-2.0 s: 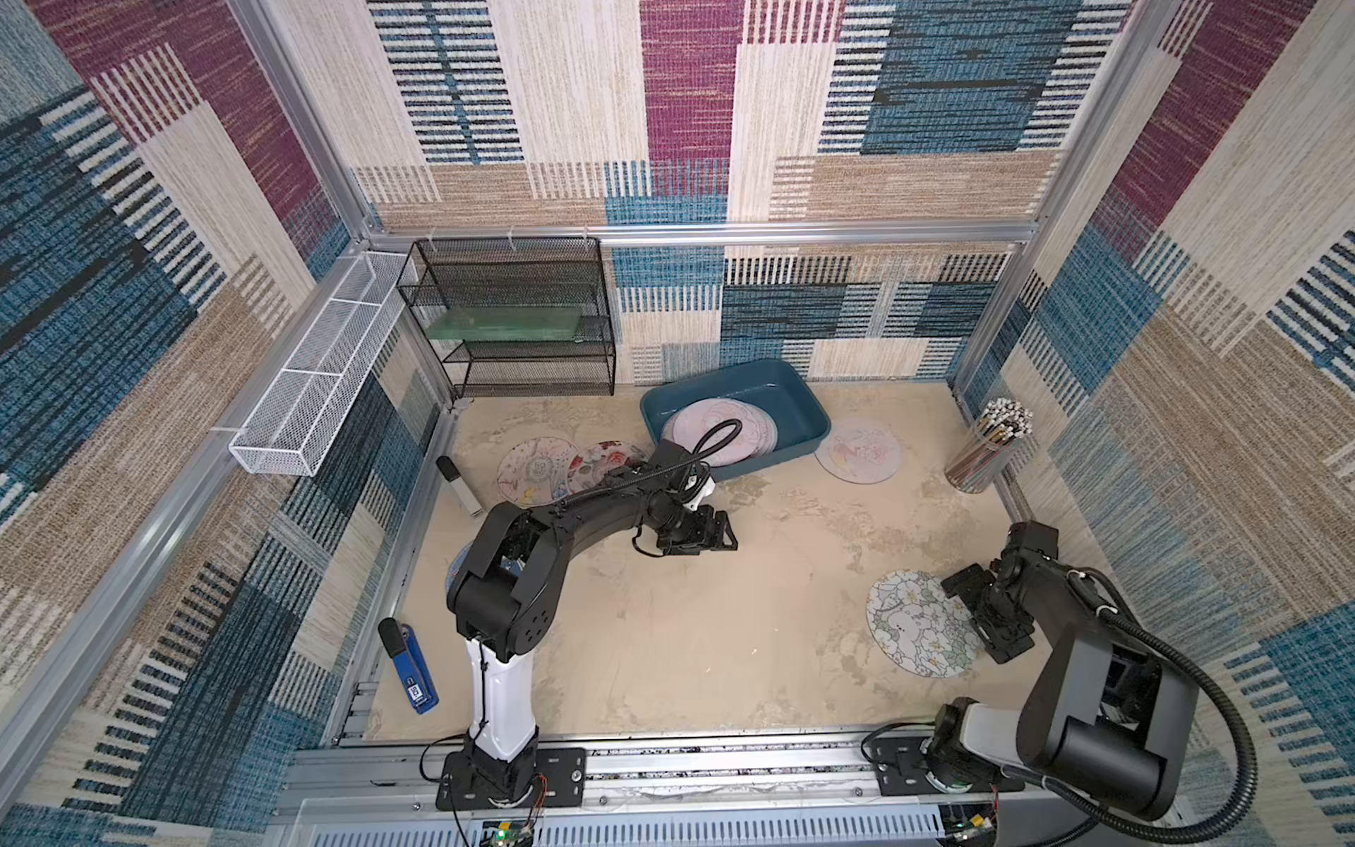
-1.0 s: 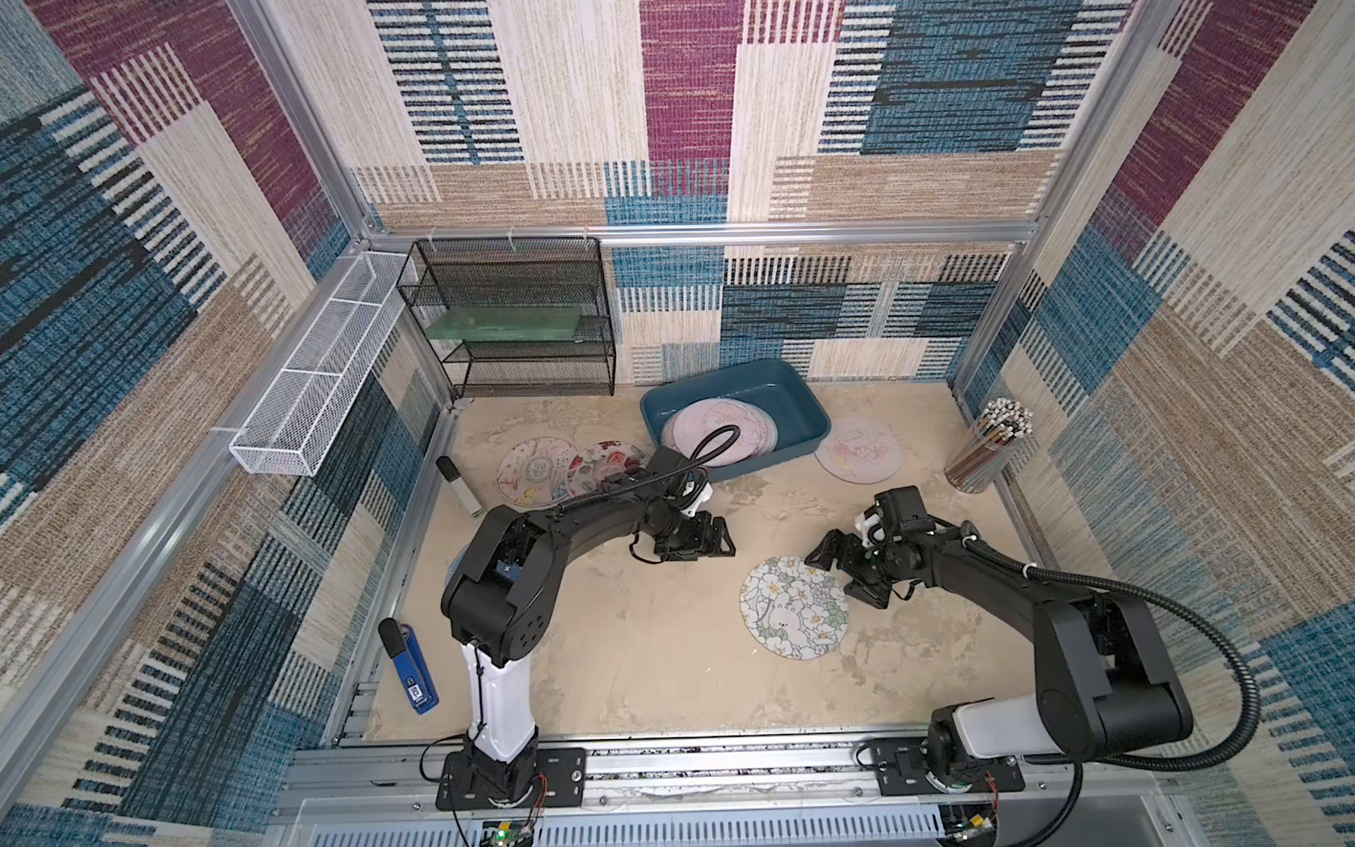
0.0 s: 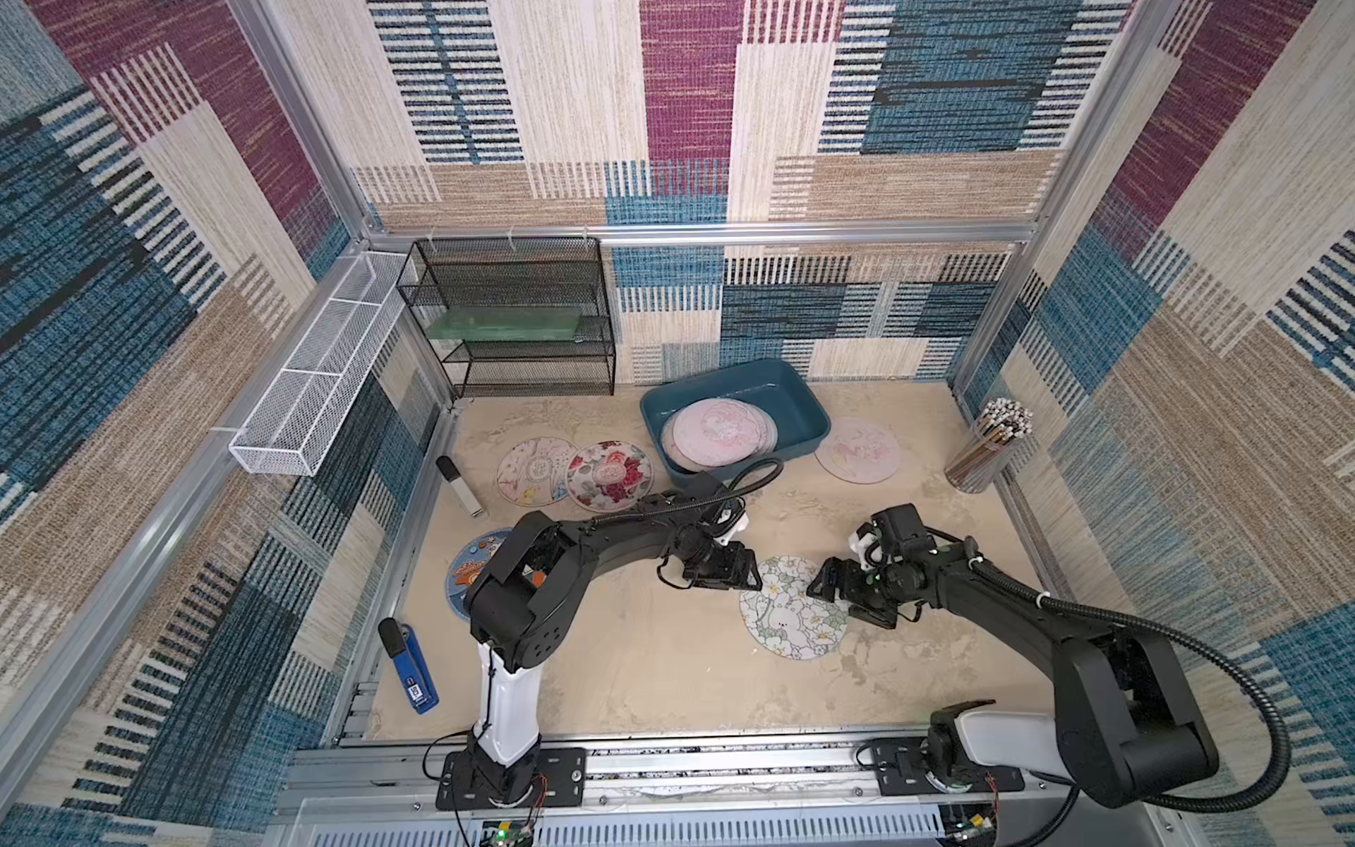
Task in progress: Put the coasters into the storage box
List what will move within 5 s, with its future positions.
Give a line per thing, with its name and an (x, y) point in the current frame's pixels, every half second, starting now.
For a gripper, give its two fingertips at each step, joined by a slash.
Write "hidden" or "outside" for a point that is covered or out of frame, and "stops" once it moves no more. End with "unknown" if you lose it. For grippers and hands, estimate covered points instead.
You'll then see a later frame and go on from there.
green and white floral coaster: (794, 606) (785, 606) (782, 607) (781, 608) (788, 599) (797, 519) (743, 437) (687, 401) (708, 416) (714, 423) (718, 428)
robot's left gripper: (732, 586)/(761, 587) (733, 589)/(759, 590) (733, 590)/(759, 591) (733, 590)/(759, 591) (732, 588)/(760, 589) (695, 578)/(728, 573) (678, 577)/(712, 571) (660, 576)/(695, 570) (654, 579)/(689, 572) (654, 578)/(690, 571) (664, 561)/(699, 554)
robot's right gripper: (809, 600)/(850, 620) (804, 603)/(841, 622) (800, 603)/(834, 622) (812, 613)/(827, 622) (822, 608)/(827, 611) (801, 511)/(806, 513) (758, 426)/(762, 428) (697, 395)/(700, 397) (737, 413)/(740, 415) (743, 403)/(764, 416) (795, 397)/(821, 412)

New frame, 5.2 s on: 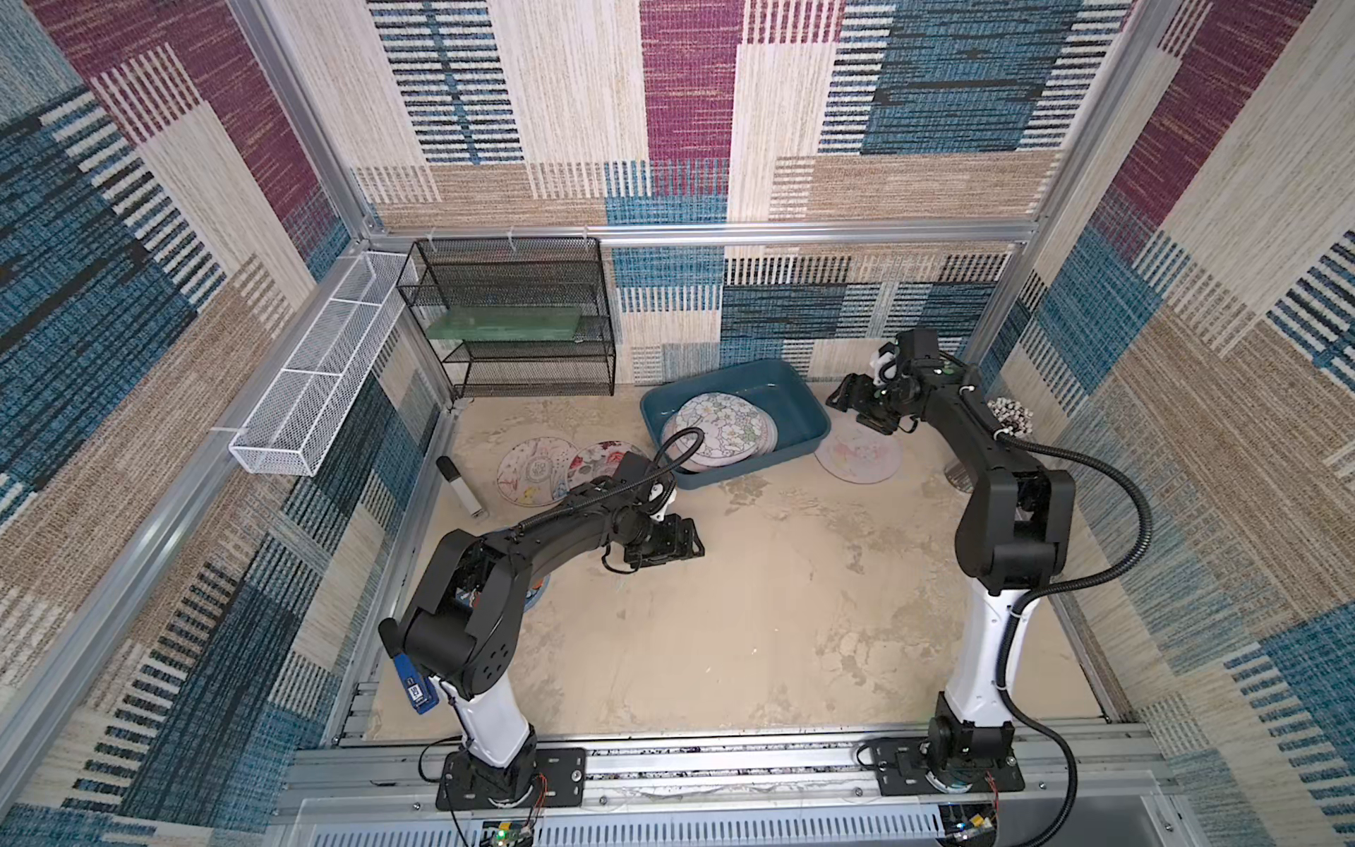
pale pink coaster: (857, 449) (857, 449) (857, 449) (857, 449) (854, 454) (839, 470) (831, 486) (832, 487) (800, 502) (743, 527) (743, 527)
robot's left gripper: (669, 559)/(704, 552) (675, 558)/(710, 552) (675, 559)/(710, 553) (676, 558)/(711, 552) (679, 557)/(713, 551) (673, 562)/(708, 556) (674, 562)/(708, 556) (675, 560)/(709, 555) (676, 561)/(710, 555) (678, 556)/(711, 551) (686, 530)/(715, 525)
robot's right gripper: (828, 401)/(856, 417) (854, 411)/(887, 425) (863, 410)/(897, 428) (869, 415)/(900, 435) (852, 432)/(886, 447) (834, 471)/(867, 488) (852, 480)/(889, 501) (848, 451)/(883, 465) (806, 484)/(839, 489) (760, 541)/(793, 543) (769, 521)/(801, 525)

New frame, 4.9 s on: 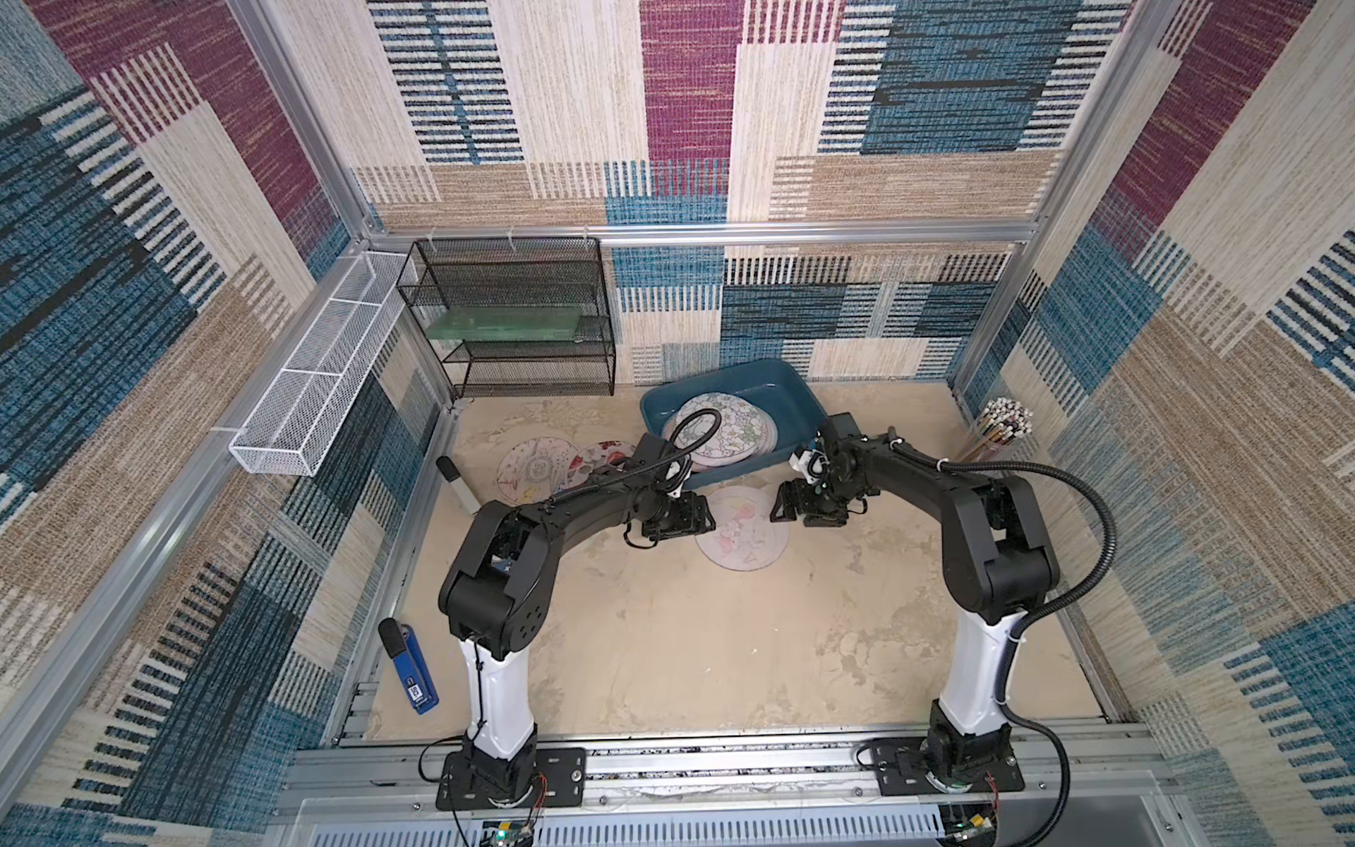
pale pink coaster: (743, 527) (743, 527) (743, 527) (739, 527) (737, 527) (736, 527) (736, 513) (739, 479) (754, 430) (733, 421) (722, 428)
robot's left gripper: (685, 531)/(715, 527) (692, 531)/(717, 528) (695, 531)/(718, 529) (696, 532)/(720, 530) (697, 535)/(717, 533) (706, 532)/(714, 532) (712, 524)/(713, 524) (728, 482)/(728, 482) (751, 425)/(752, 426) (719, 425)/(719, 425) (689, 429)/(709, 430)

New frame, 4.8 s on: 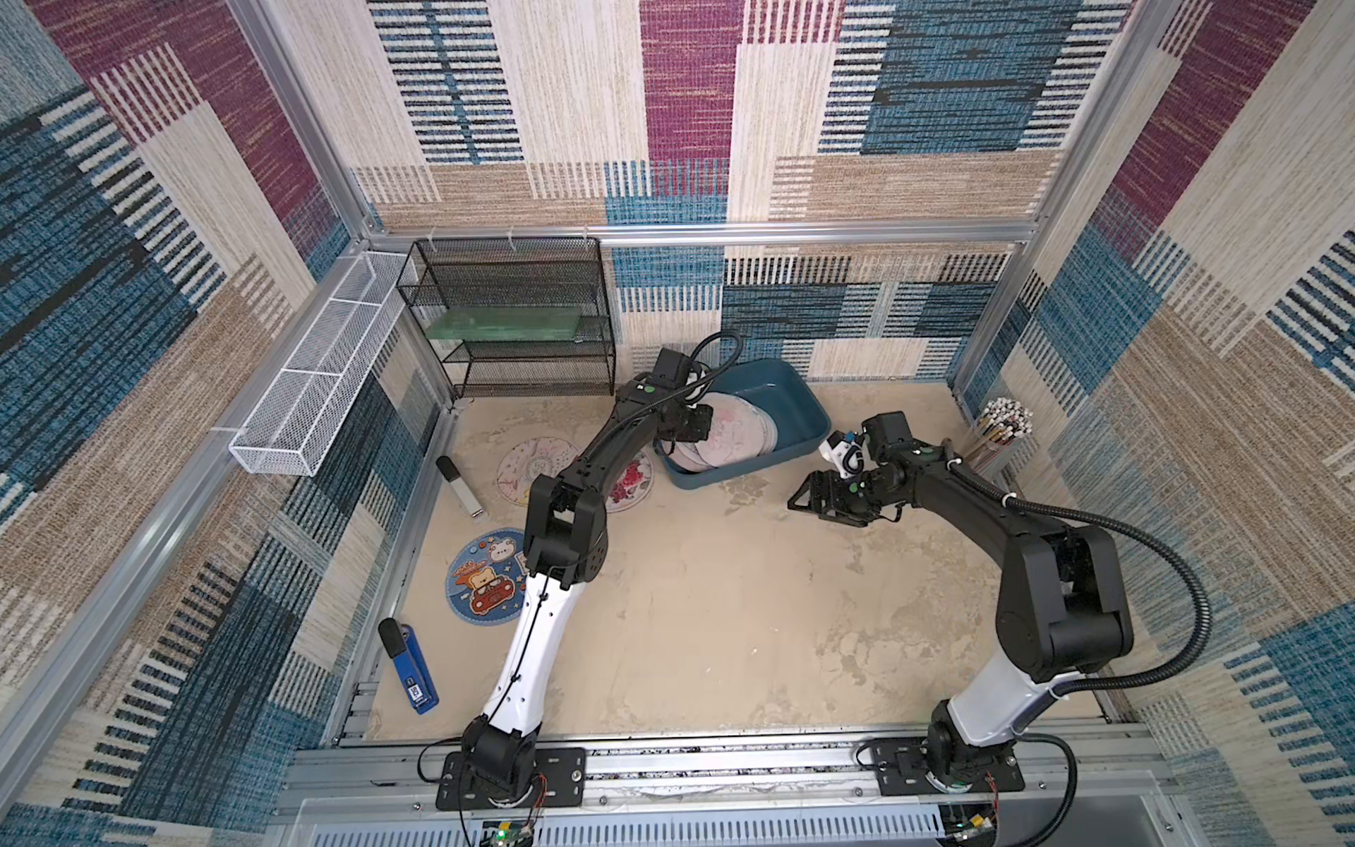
blue cartoon coaster: (498, 576) (498, 576) (498, 576) (498, 576) (498, 576) (498, 576) (499, 576) (517, 571) (573, 554) (586, 552) (610, 558)
robot's left gripper: (704, 430)/(705, 430) (676, 428)/(704, 430) (616, 455)/(650, 453) (530, 529)/(567, 513) (450, 592)/(486, 557) (435, 597)/(471, 564) (430, 583)/(473, 551) (469, 588)/(514, 564) (535, 582)/(580, 569) (538, 568)/(583, 557) (531, 542)/(574, 533)
robot's right gripper: (789, 505)/(818, 515) (783, 505)/(812, 515) (753, 509)/(782, 517) (733, 512)/(761, 518) (722, 518)/(749, 524) (722, 513)/(747, 518) (735, 508)/(759, 515) (738, 494)/(761, 500) (729, 502)/(752, 506) (692, 529)/(715, 530) (668, 538)/(694, 537)

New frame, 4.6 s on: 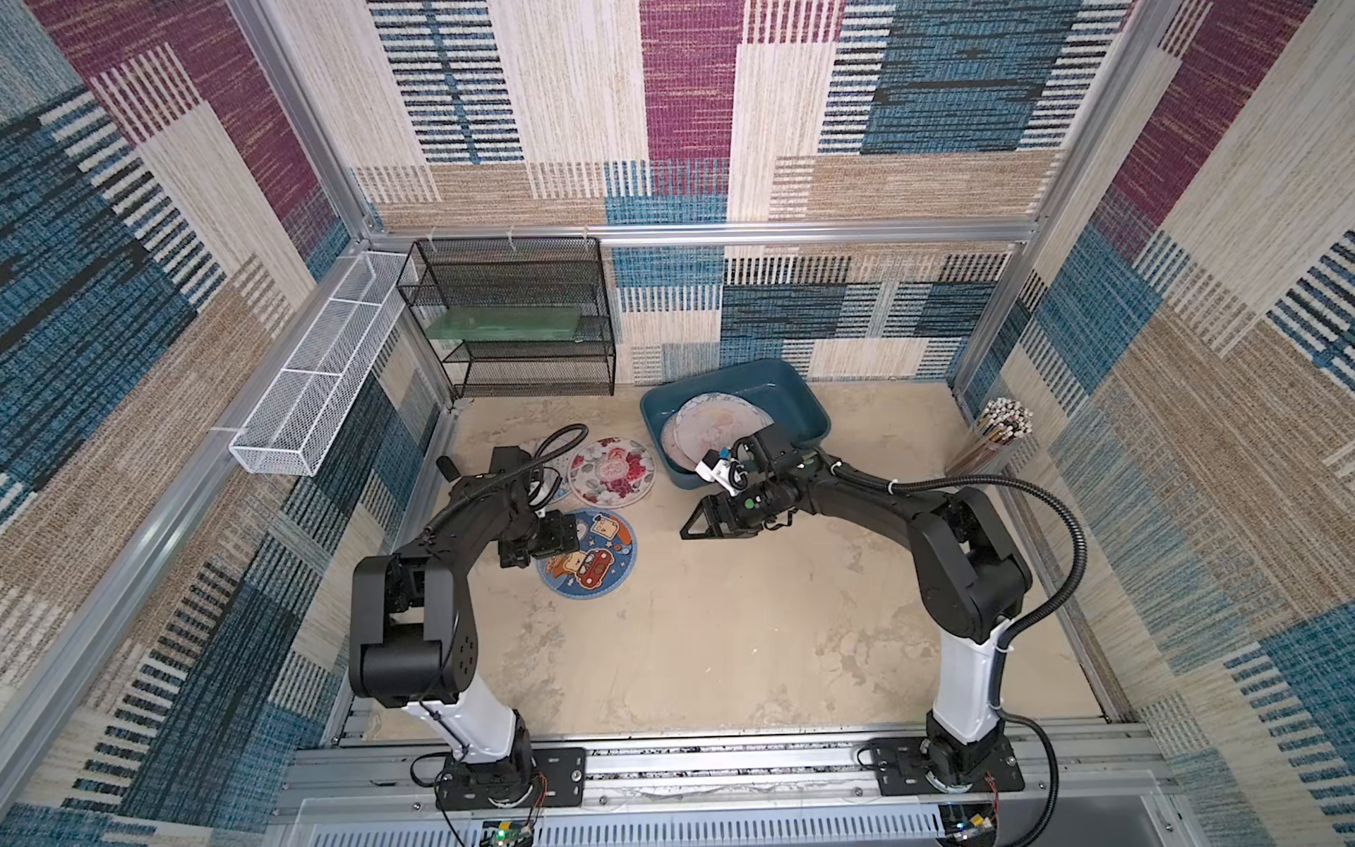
blue cartoon coaster: (586, 553) (615, 559) (644, 566) (658, 569) (669, 572) (680, 574) (686, 562) (692, 534) (701, 464) (714, 413) (714, 415)
robot's left gripper: (533, 559)/(578, 548) (536, 540)/(577, 531) (593, 555)/(630, 551) (619, 576)/(655, 569) (628, 582)/(663, 576) (630, 584)/(664, 578) (631, 583)/(667, 577) (624, 583)/(664, 574) (611, 583)/(651, 571) stops
robot's right gripper: (682, 534)/(707, 535) (667, 538)/(693, 538) (668, 542)/(697, 543) (695, 565)/(725, 566) (702, 569)/(726, 571) (705, 570)/(722, 571) (712, 563)/(718, 563) (712, 529)/(716, 529) (718, 464)/(723, 465) (725, 414)/(730, 415) (726, 413)/(731, 415)

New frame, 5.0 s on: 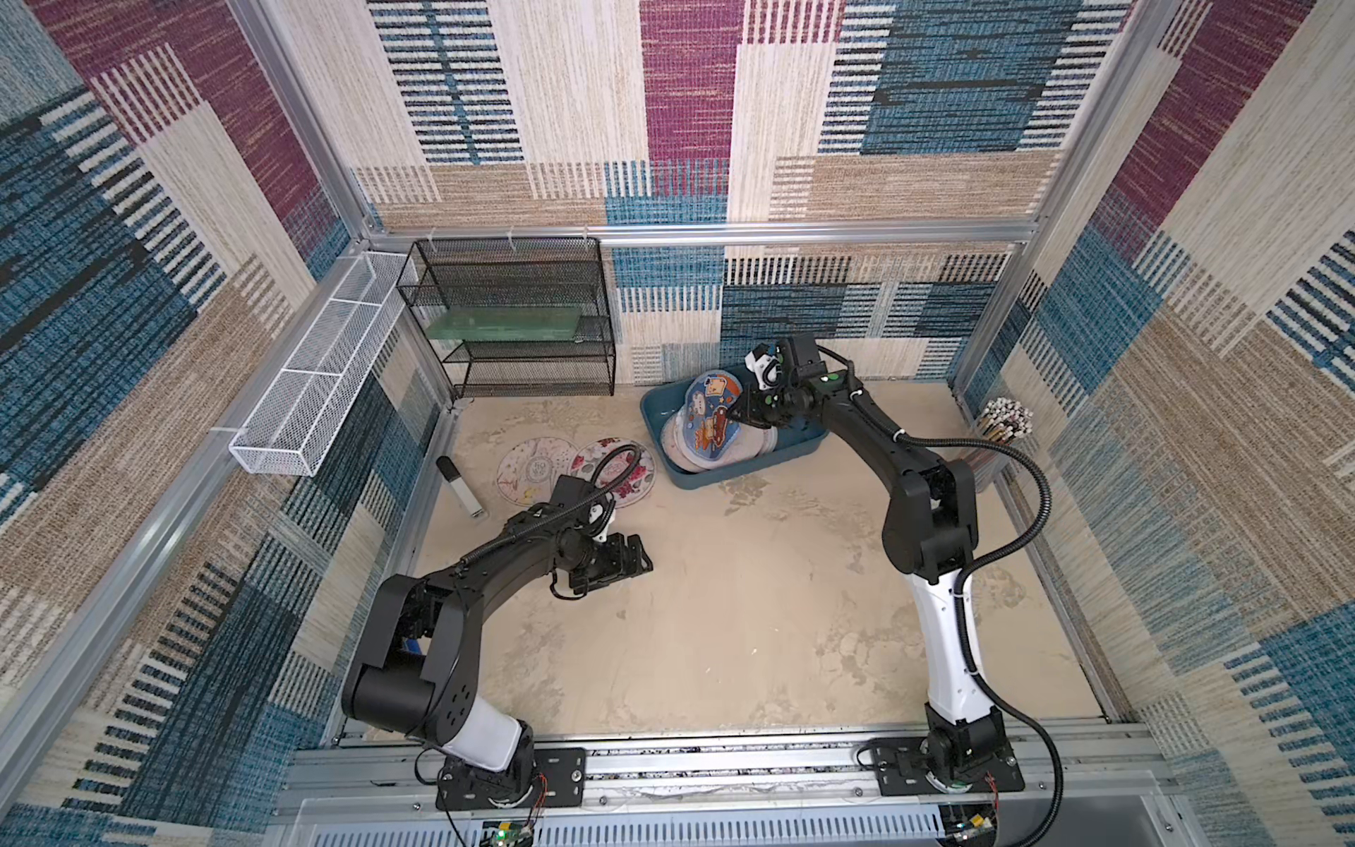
robot's left gripper: (611, 580)/(651, 567) (610, 577)/(650, 564) (593, 553)/(634, 538) (559, 491)/(598, 476) (566, 458)/(600, 448) (570, 450)/(603, 442) (591, 470)/(623, 462) (600, 514)/(633, 507) (579, 447)/(616, 438) (584, 447)/(619, 440) (601, 464)/(635, 460)
robot's right gripper: (726, 413)/(731, 415) (736, 421)/(758, 428) (745, 417)/(782, 425) (730, 424)/(769, 431) (734, 432)/(772, 438) (741, 428)/(779, 435) (742, 425)/(781, 433) (743, 429)/(781, 437) (746, 425)/(785, 433) (753, 417)/(791, 426) (753, 409)/(792, 418)

